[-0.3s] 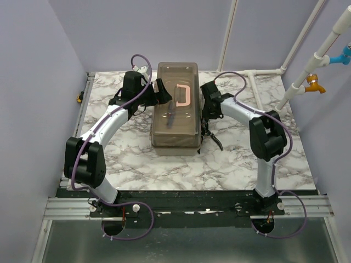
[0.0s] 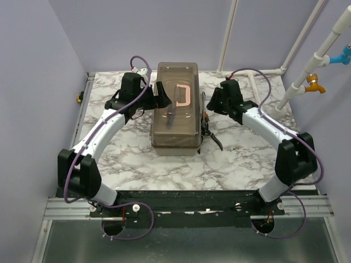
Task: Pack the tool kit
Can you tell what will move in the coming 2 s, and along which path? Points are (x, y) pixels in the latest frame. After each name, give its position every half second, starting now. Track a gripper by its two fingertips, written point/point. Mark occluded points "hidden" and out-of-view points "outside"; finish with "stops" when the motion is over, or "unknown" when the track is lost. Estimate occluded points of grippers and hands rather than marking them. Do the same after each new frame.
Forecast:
robot's left gripper: (154, 103)/(170, 101) (121, 118)/(140, 114) (112, 130)/(132, 129) (109, 123)/(128, 122) (106, 118)/(126, 117)
robot's right gripper: (207, 106)/(216, 109) (224, 116)/(242, 120) (234, 130)/(252, 132) (238, 128)/(256, 131) (237, 129)/(255, 131)

